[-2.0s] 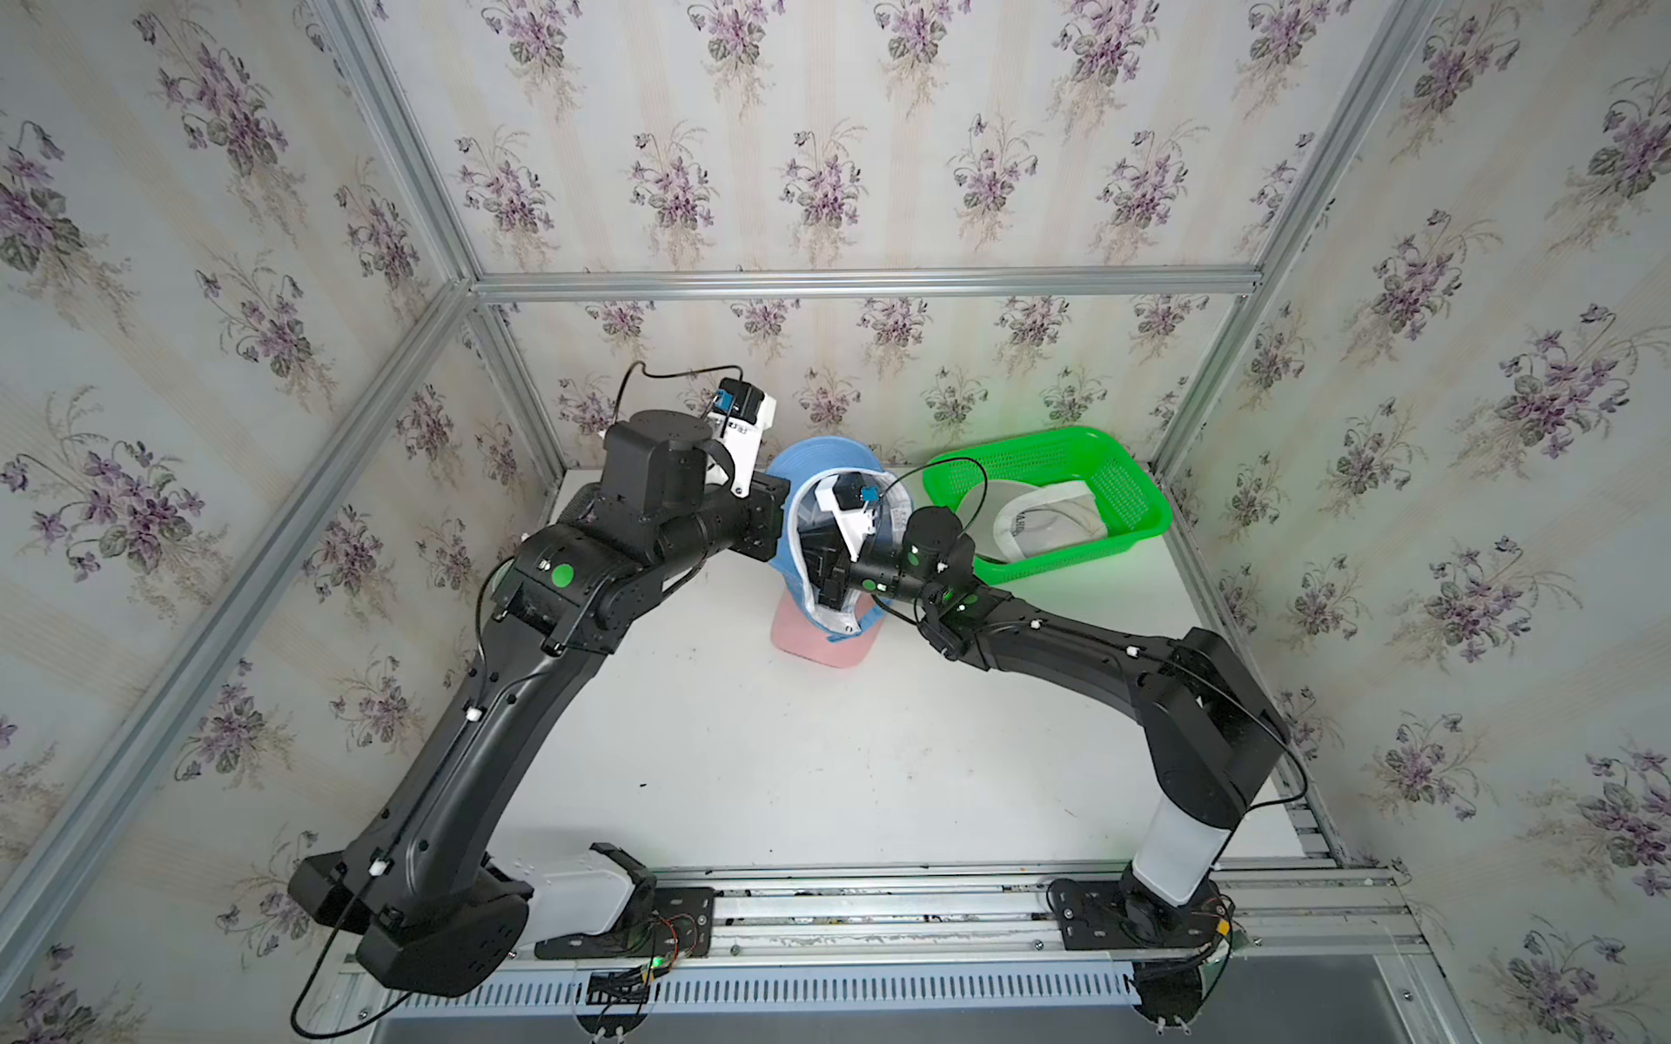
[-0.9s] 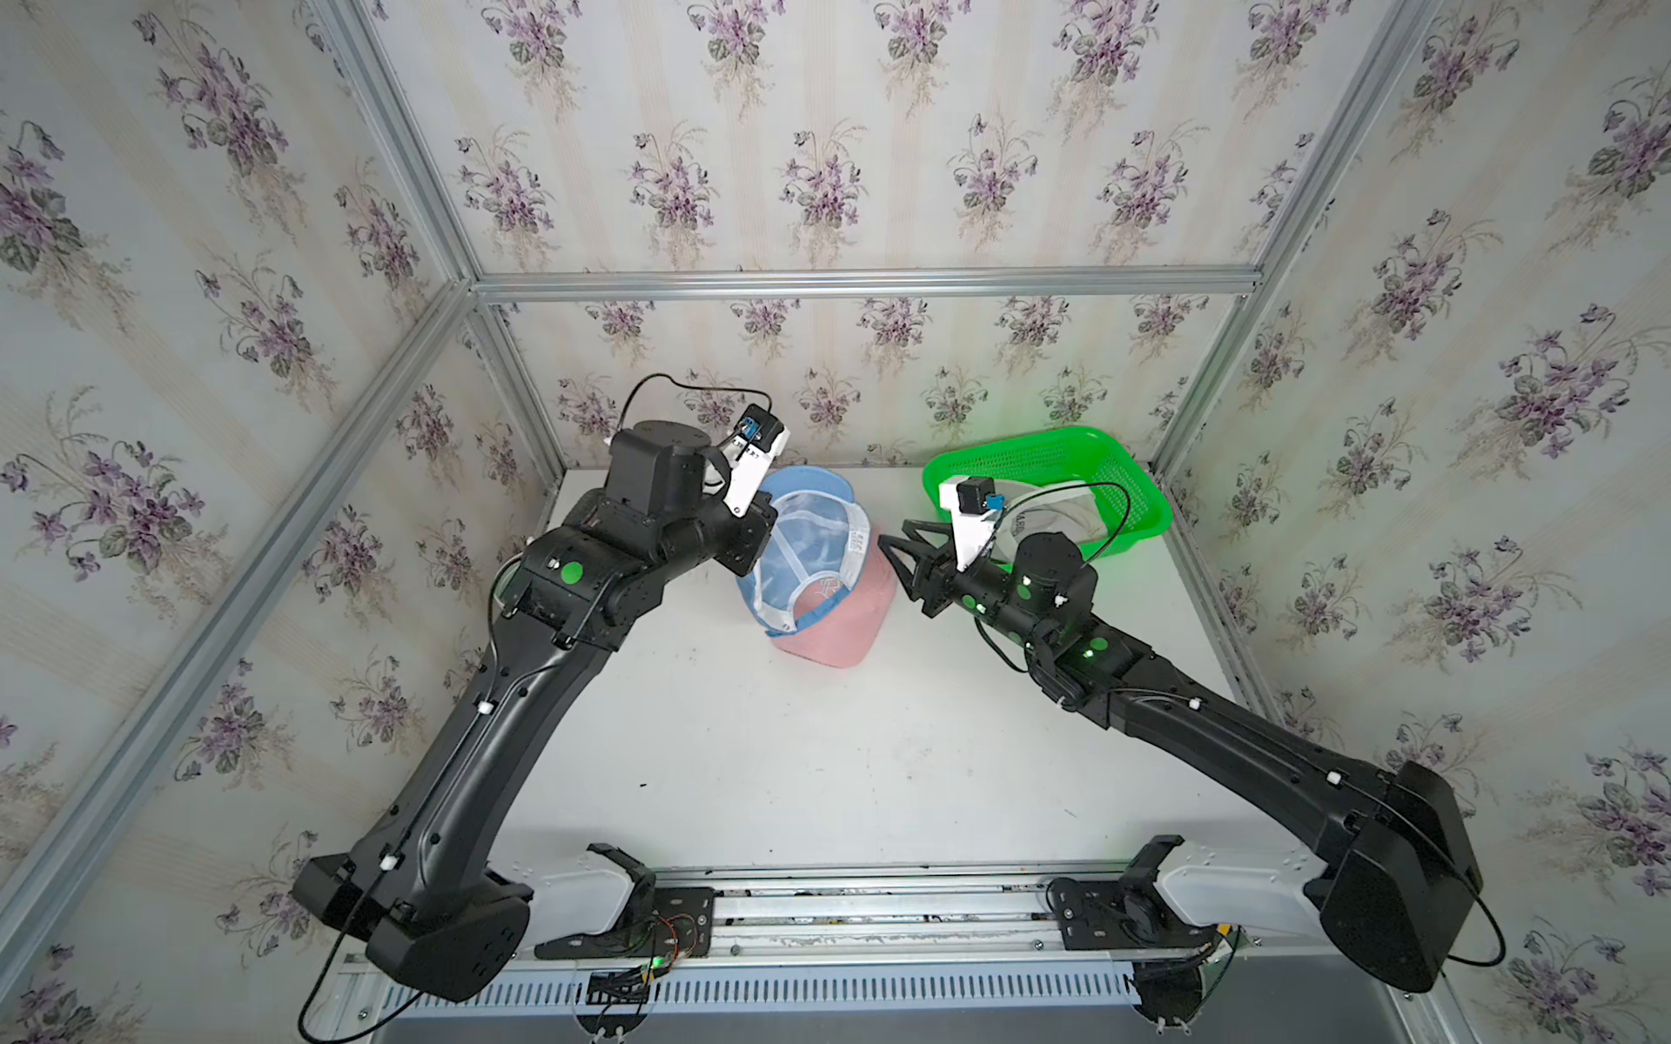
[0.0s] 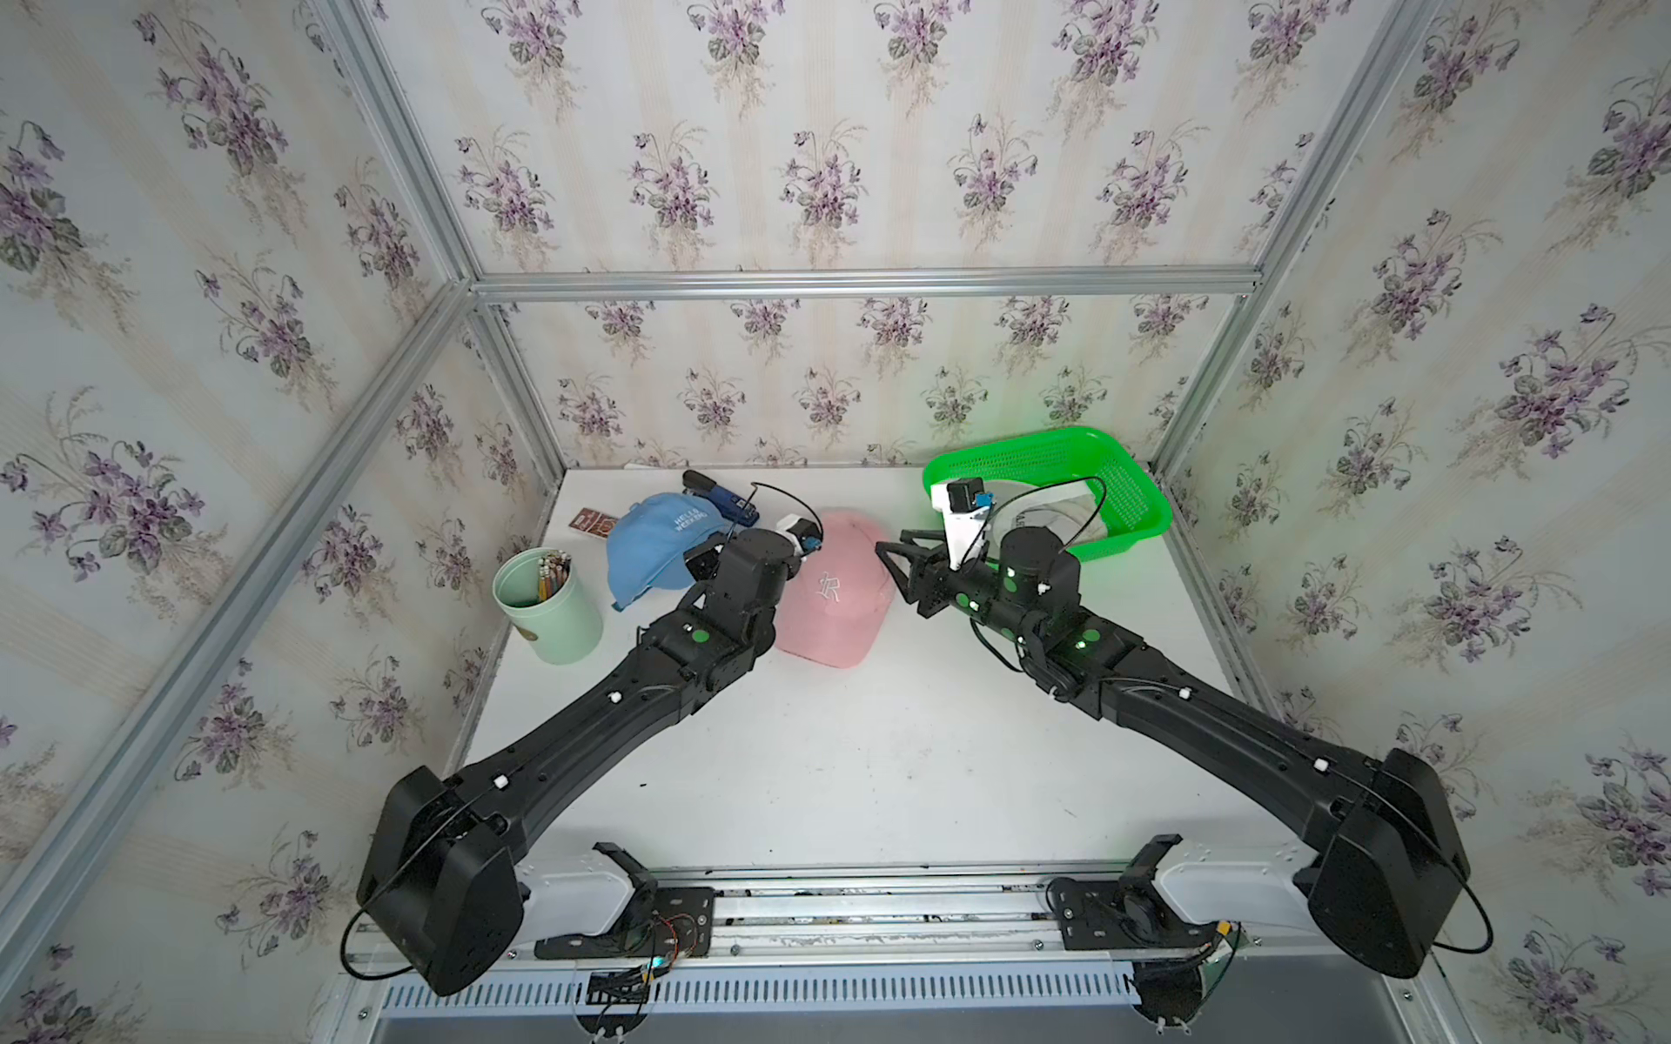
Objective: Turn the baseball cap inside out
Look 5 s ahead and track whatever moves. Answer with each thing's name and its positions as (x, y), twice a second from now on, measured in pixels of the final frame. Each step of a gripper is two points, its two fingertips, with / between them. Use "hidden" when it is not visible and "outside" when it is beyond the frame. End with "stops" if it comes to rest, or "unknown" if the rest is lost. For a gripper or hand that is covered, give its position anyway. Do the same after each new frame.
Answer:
blue baseball cap: (671, 548) (697, 551) (694, 592) (699, 610) (704, 628) (705, 642) (705, 660) stops
robot's left gripper: (716, 536)/(719, 539) (743, 554)/(745, 557) (742, 596)/(743, 599) (751, 623)/(752, 630) (762, 611)/(769, 641) (756, 629)/(777, 682) (757, 666)/(785, 728) (792, 643)/(835, 702) (795, 538)/(858, 577) (796, 564)/(861, 593) (795, 575)/(859, 603)
robot's right gripper: (878, 545)/(901, 535) (875, 549)/(897, 538) (879, 545)/(901, 534) (877, 550)/(898, 539) (880, 547)/(901, 535) (872, 535)/(892, 523) (867, 531)/(887, 519) (872, 503)/(899, 495) (961, 477)/(993, 478) (1007, 513)/(1037, 519) (1048, 505)/(1078, 521)

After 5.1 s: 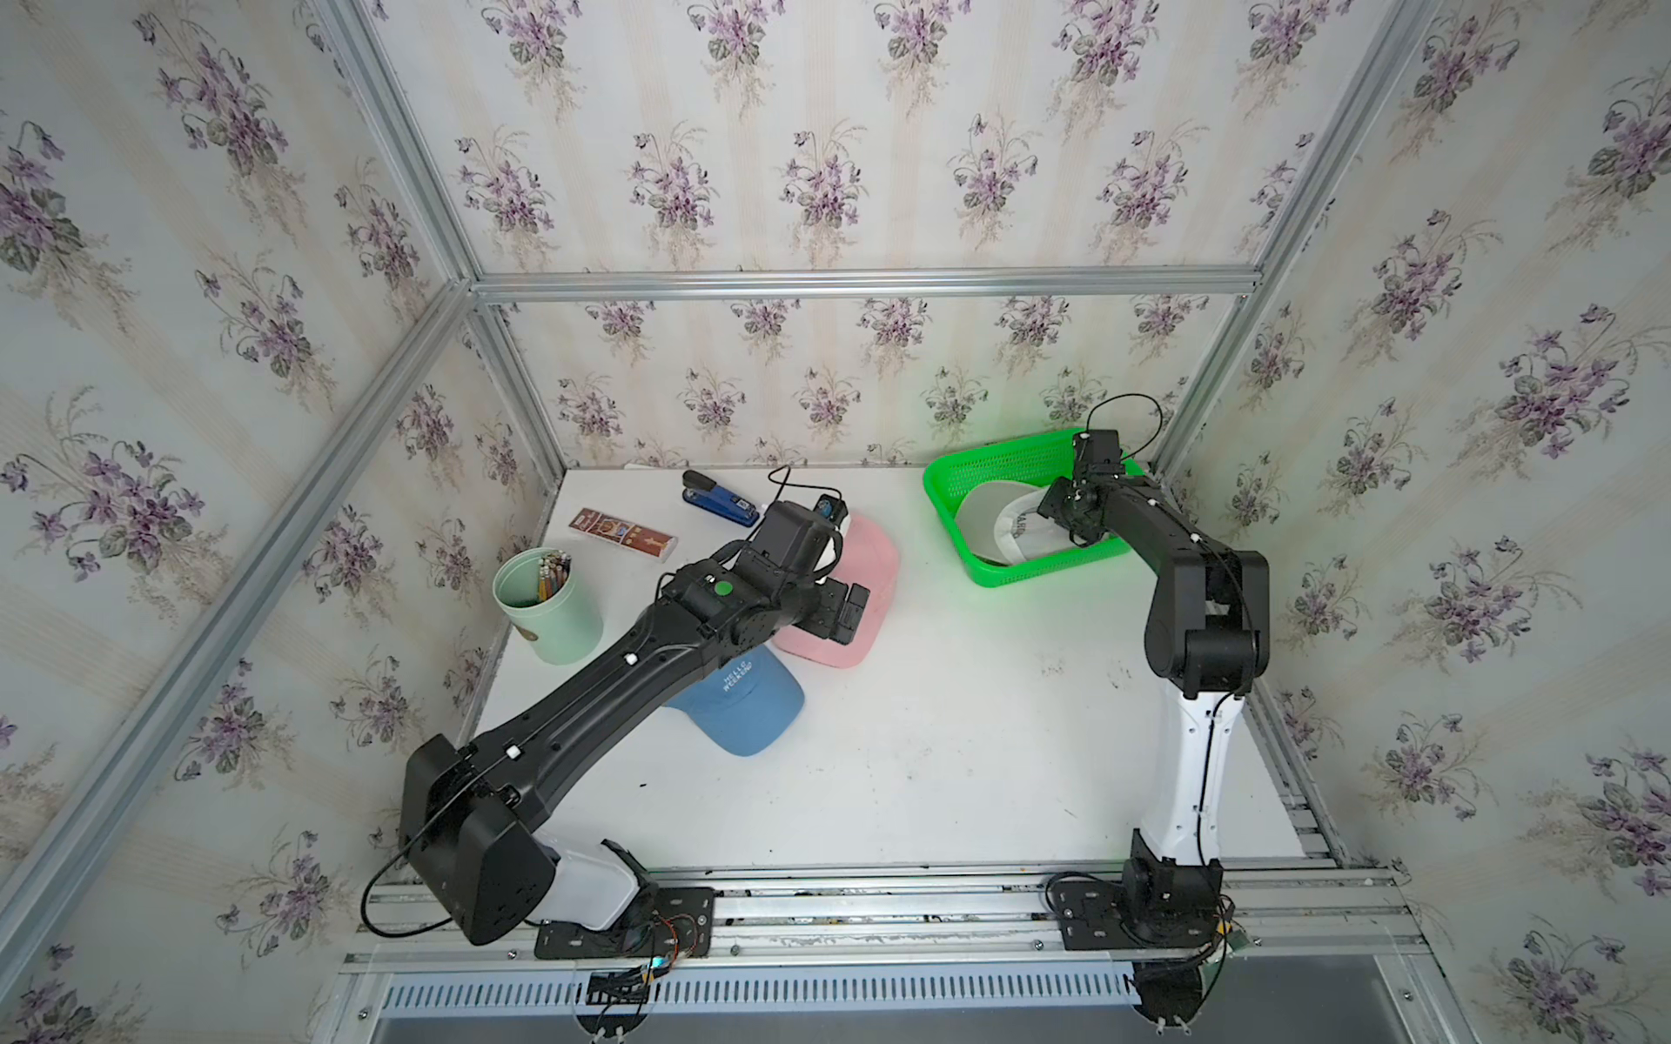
white baseball cap: (1023, 522) (1023, 522) (1030, 555) (1047, 582) (1052, 590) (1052, 590) (1033, 574) (1014, 559) (995, 543) (953, 538) (922, 540)
green plastic basket: (1047, 504) (1047, 504) (1053, 534) (1063, 564) stops
robot's left gripper: (796, 575)/(859, 603) (806, 575)/(868, 603) (808, 574)/(869, 602) (820, 576)/(880, 604) (804, 577)/(865, 605) (799, 577)/(860, 605) (792, 577)/(853, 604) (802, 556)/(866, 580) (865, 543)/(921, 552) (875, 548)/(916, 558) (890, 544)/(913, 550)
robot's right gripper: (1048, 506)/(1077, 522) (1020, 511)/(1049, 520) (1014, 572)/(1042, 576) (1057, 609)/(1092, 616) (1039, 533)/(1070, 544) (1017, 577)/(1046, 585) (1022, 583)/(1026, 584) (1035, 538)/(1037, 539) (987, 525)/(989, 525) (944, 521)/(946, 521) (916, 528)/(918, 528)

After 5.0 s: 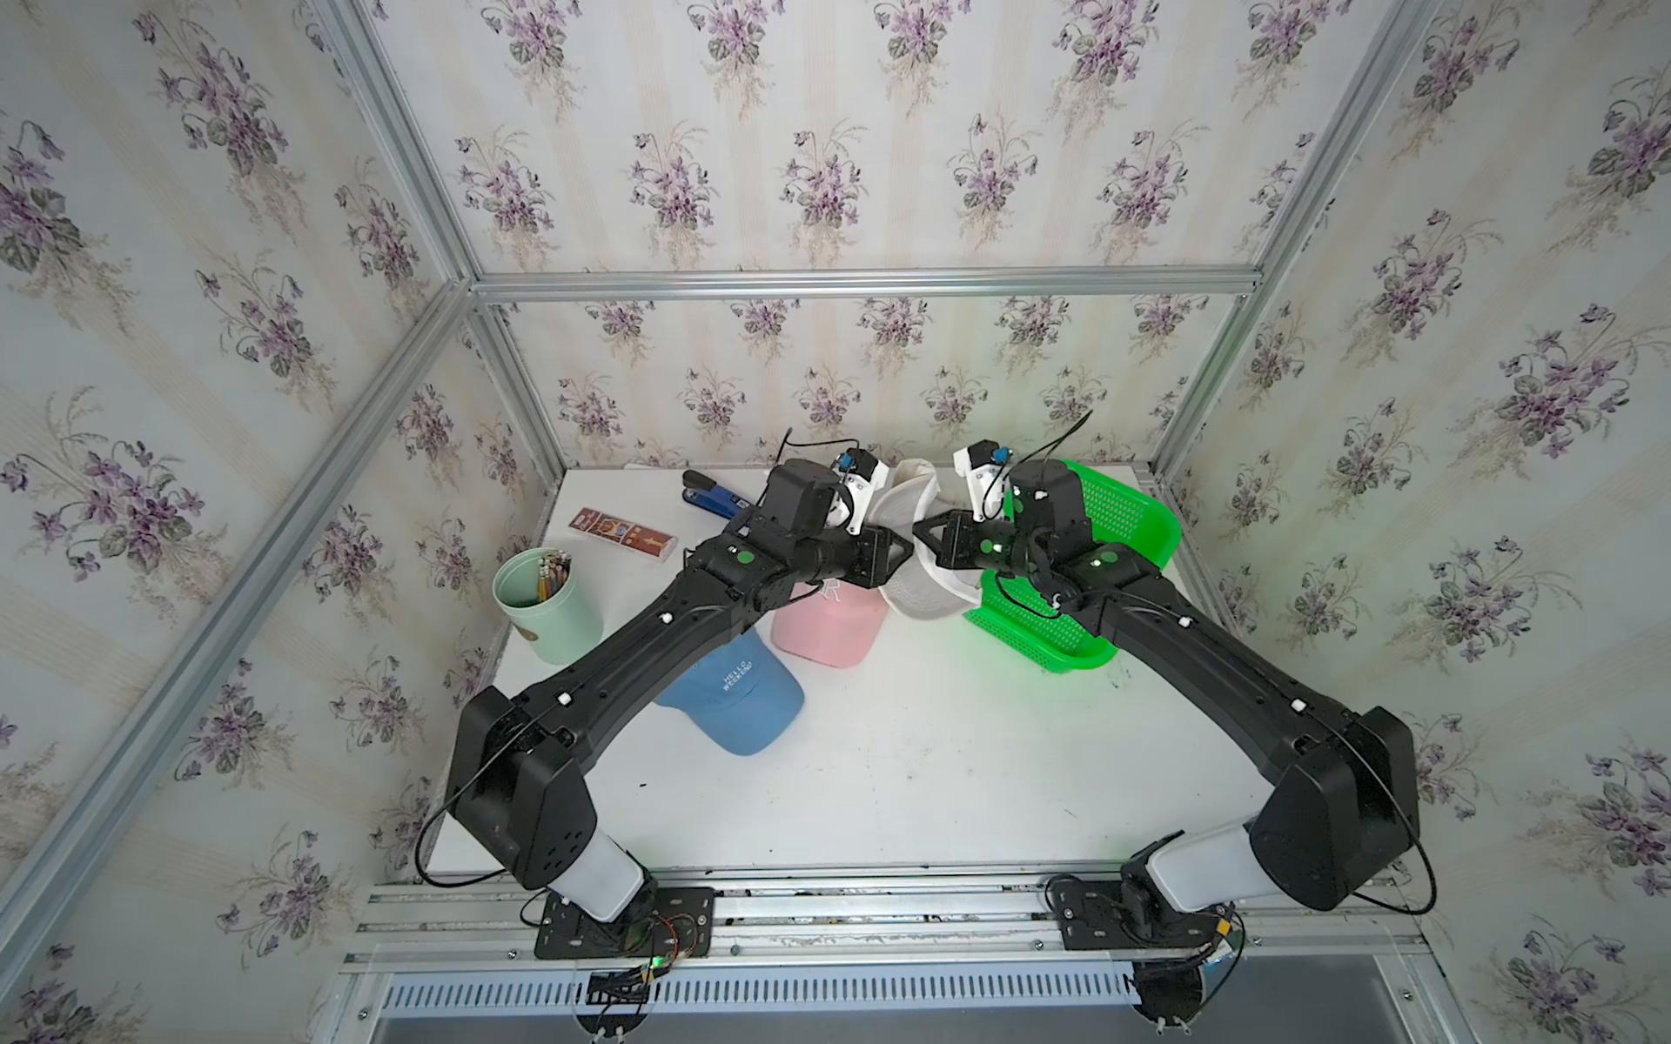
white baseball cap: (922, 540) (903, 538) (888, 527) (892, 585) (895, 642) (887, 606) (878, 570) (861, 548) (864, 561) (869, 568) (877, 577)
robot's left gripper: (890, 544)/(913, 550) (888, 545)/(891, 546) (871, 536)/(874, 537) (880, 583)/(882, 586) (832, 633)/(832, 638) (776, 619)/(777, 624) (829, 592)/(827, 596) (856, 575)/(854, 577) (846, 596)/(844, 599) (846, 603)/(844, 606) (845, 614)/(844, 615)
robot's right gripper: (916, 528)/(918, 528) (901, 527)/(912, 528) (961, 526)/(992, 530) (1007, 560)/(1037, 564) (968, 599)/(978, 576) (975, 521)/(994, 512) (930, 490)/(968, 484) (918, 551)/(966, 528) (898, 541)/(947, 506) (885, 548)/(928, 509) (924, 518)/(930, 513)

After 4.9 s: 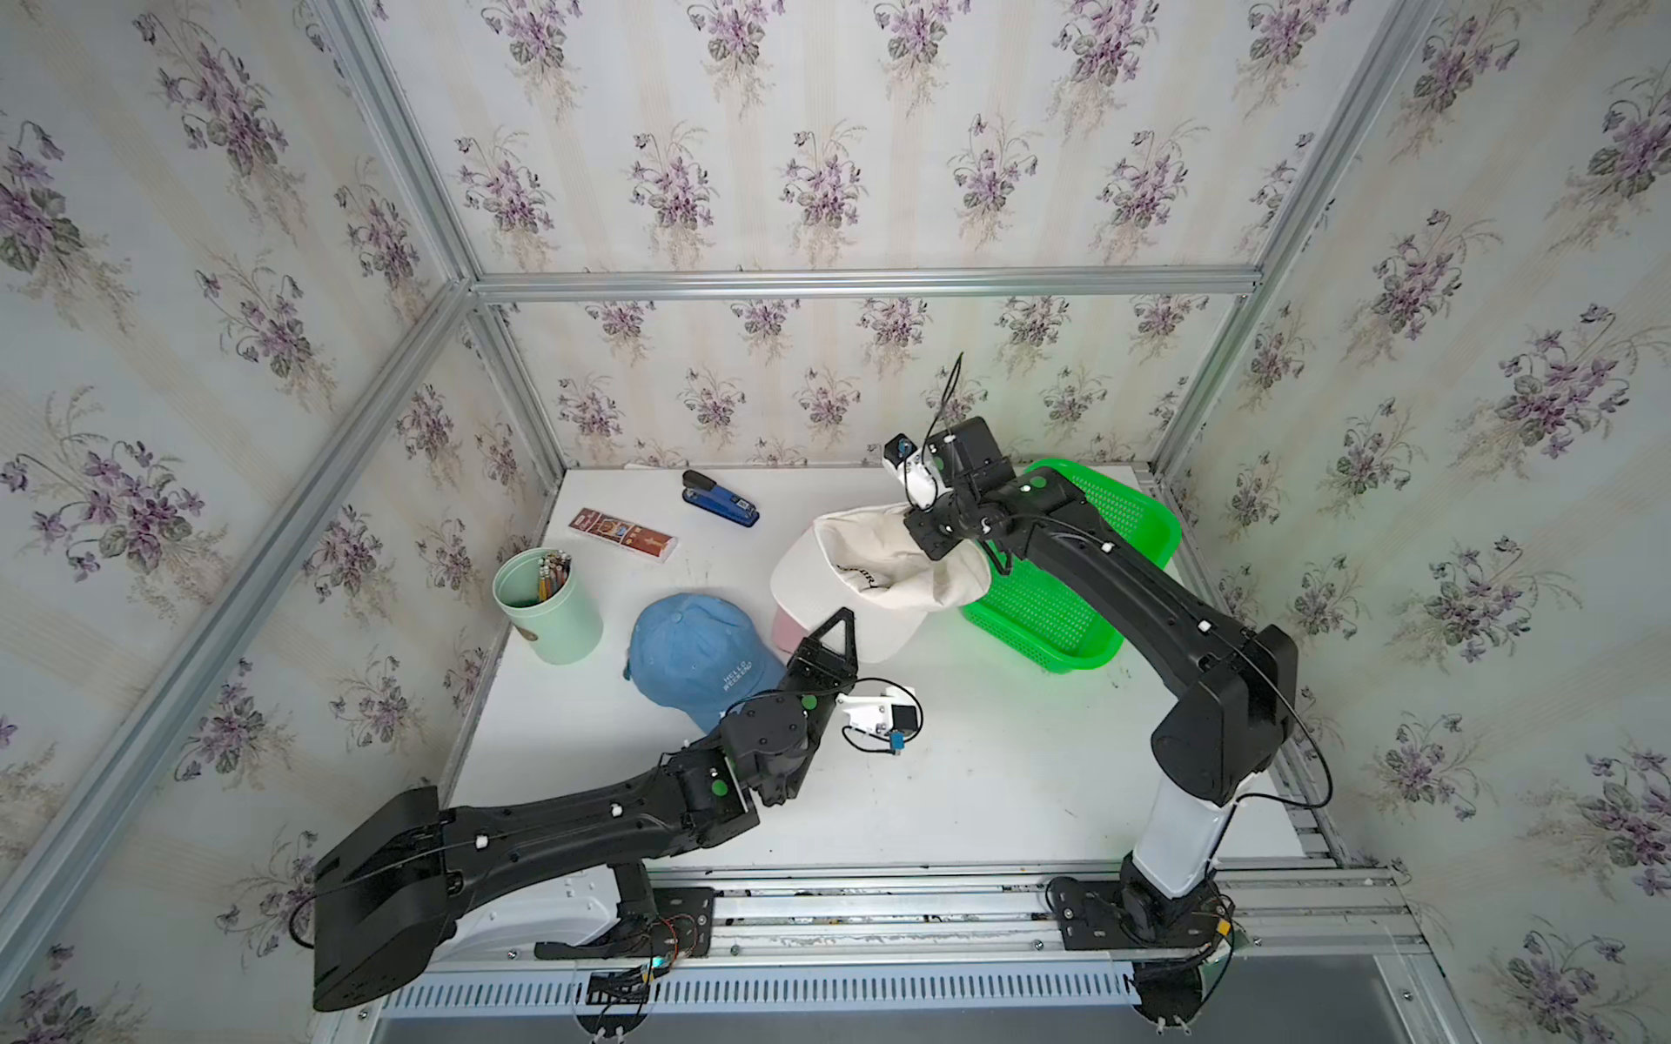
white baseball cap: (877, 577) (875, 579) (860, 574) (863, 546) (901, 548) (856, 485) (880, 595) (876, 569) (881, 558) (889, 552) (886, 565)
robot's left gripper: (848, 612)/(846, 614) (853, 616)/(852, 618) (830, 586)/(830, 588) (829, 528)/(831, 530) (810, 530)/(814, 533) (756, 549)/(760, 553) (795, 604)/(797, 609) (859, 618)/(858, 620) (872, 591)/(871, 592) (870, 595)/(869, 596) (871, 617)/(870, 618)
robot's right gripper: (911, 526)/(926, 513) (913, 544)/(914, 543) (896, 588)/(898, 587) (893, 590)/(896, 584) (974, 514)/(990, 506) (1014, 499)/(1037, 486) (1007, 486)/(1033, 480) (946, 512)/(985, 514) (958, 533)/(997, 540) (972, 524)/(974, 525) (961, 524)/(961, 525)

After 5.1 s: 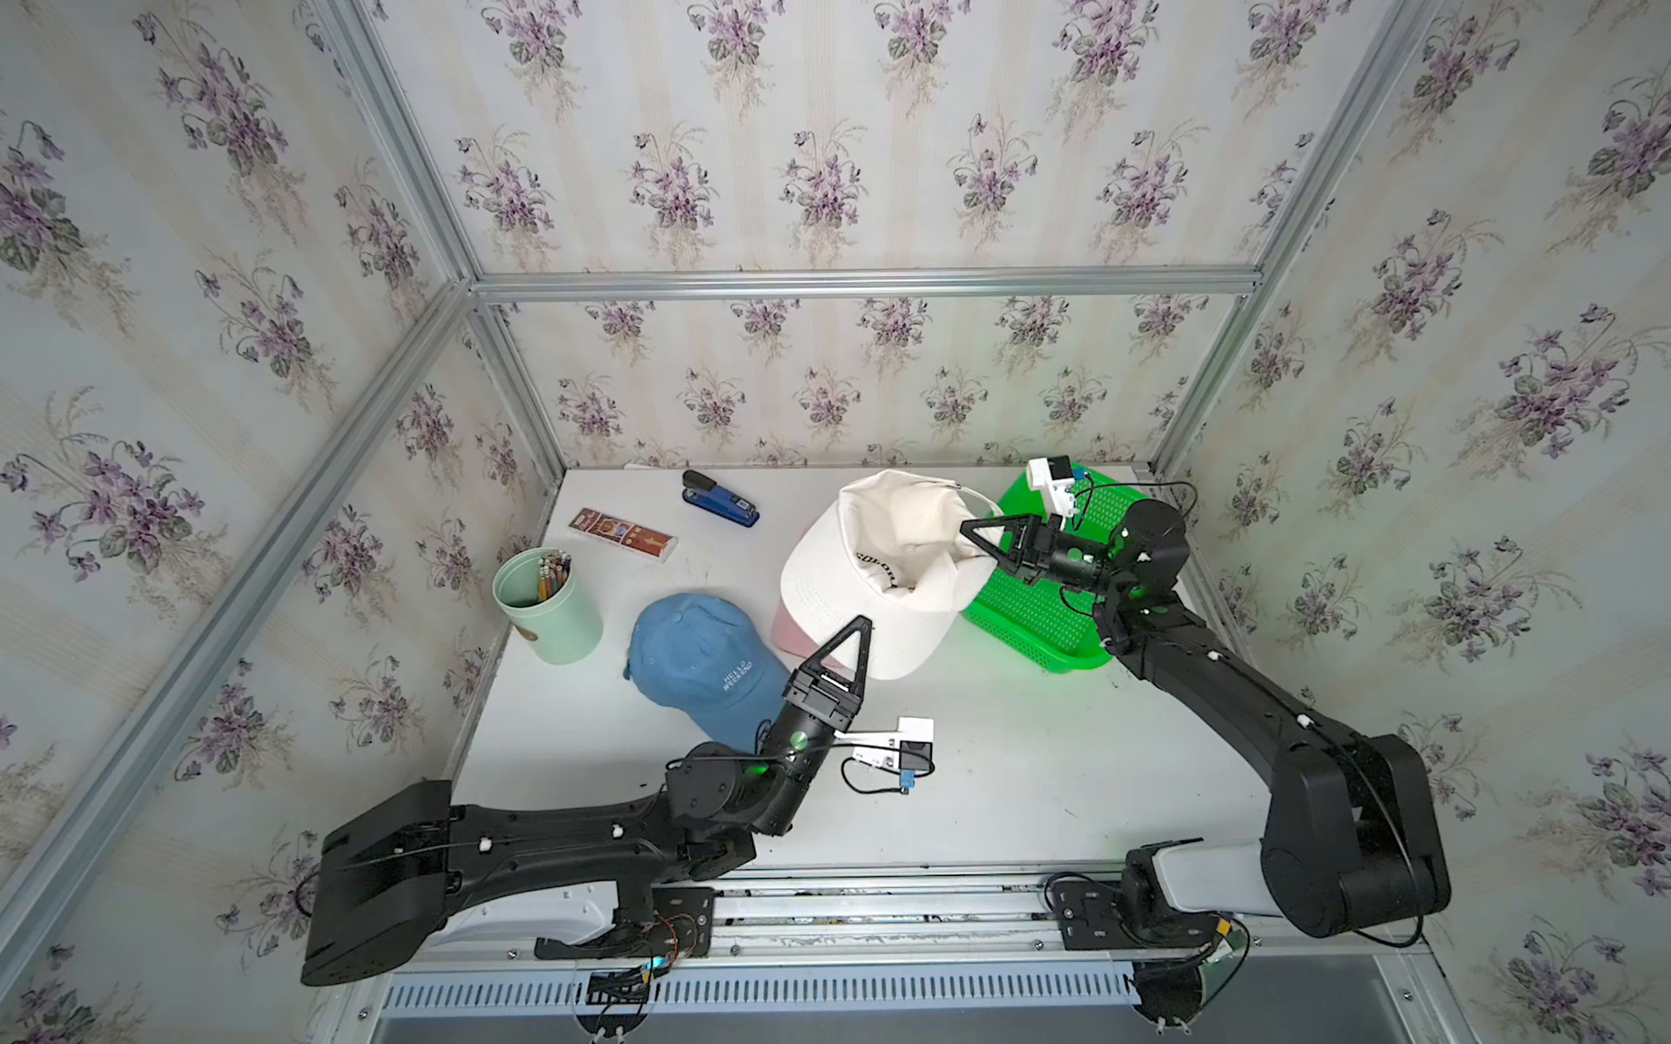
white baseball cap: (885, 569) (915, 574) (919, 628) (921, 675) (910, 657) (912, 641) (902, 617) (887, 563) (880, 524) (883, 510) (885, 549)
robot's left gripper: (867, 621)/(867, 622) (874, 635)/(874, 636) (881, 669)/(879, 671) (880, 707)/(877, 710) (867, 670)/(865, 674) (871, 668)/(869, 671) (855, 631)/(854, 635) (831, 555)/(833, 559) (814, 490)/(817, 494) (789, 475)/(793, 479) (781, 512)/(786, 516)
robot's right gripper: (963, 526)/(963, 528) (993, 459)/(1007, 460) (996, 526)/(1028, 513) (940, 601)/(970, 569) (930, 624)/(955, 590) (941, 577)/(961, 554) (933, 593)/(935, 590) (919, 569)/(920, 568) (918, 560)/(918, 560) (920, 550)/(919, 551) (916, 501)/(922, 502)

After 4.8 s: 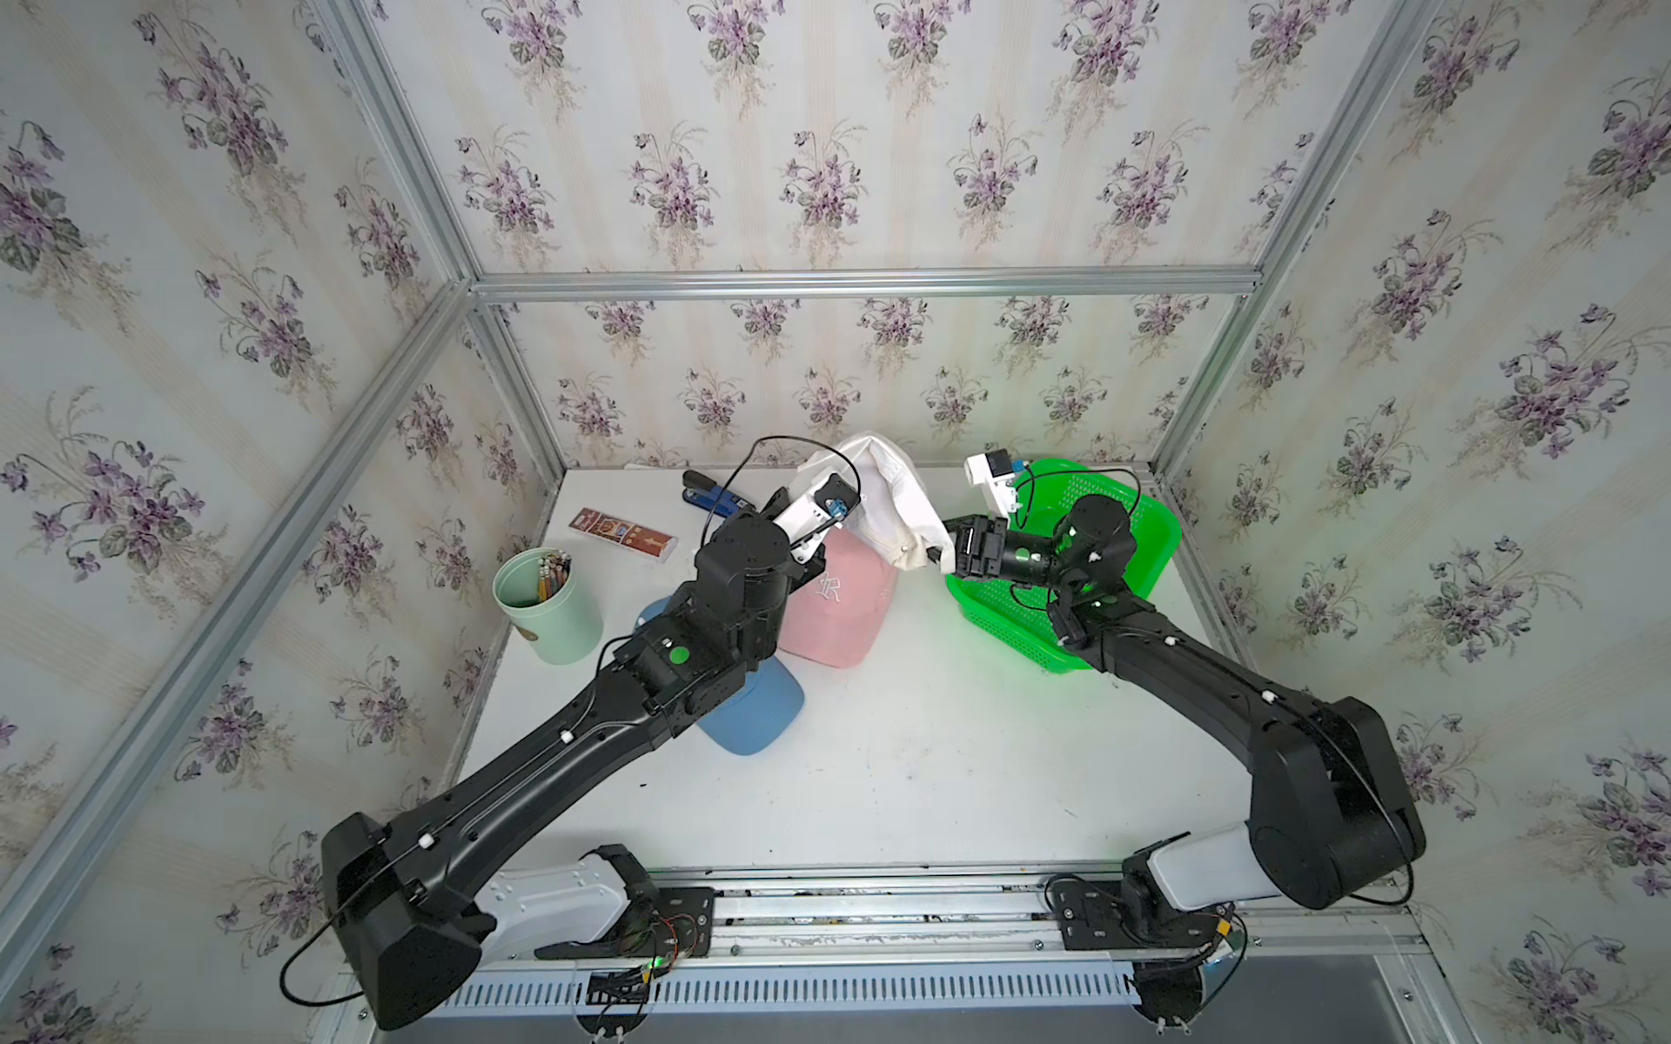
white baseball cap: (880, 504) (893, 616) (888, 574) (901, 581) (909, 585) (896, 571) (892, 563) (900, 564) (904, 548) (910, 528) (919, 512)
robot's left gripper: (781, 491)/(785, 494) (817, 593)/(819, 599) (847, 587)/(844, 593) (874, 596)/(871, 599) (879, 578)/(877, 581) (855, 557)/(854, 560) (817, 570)/(819, 575) (799, 573)/(803, 580) (786, 573)/(791, 581) stops
robot's right gripper: (907, 533)/(906, 536) (963, 483)/(987, 487) (922, 560)/(951, 554) (910, 610)/(941, 606) (891, 626)/(895, 625) (898, 598)/(898, 598) (904, 567)/(905, 567) (906, 554)/(907, 554) (910, 538)/(910, 538) (931, 514)/(931, 514) (955, 499)/(956, 499)

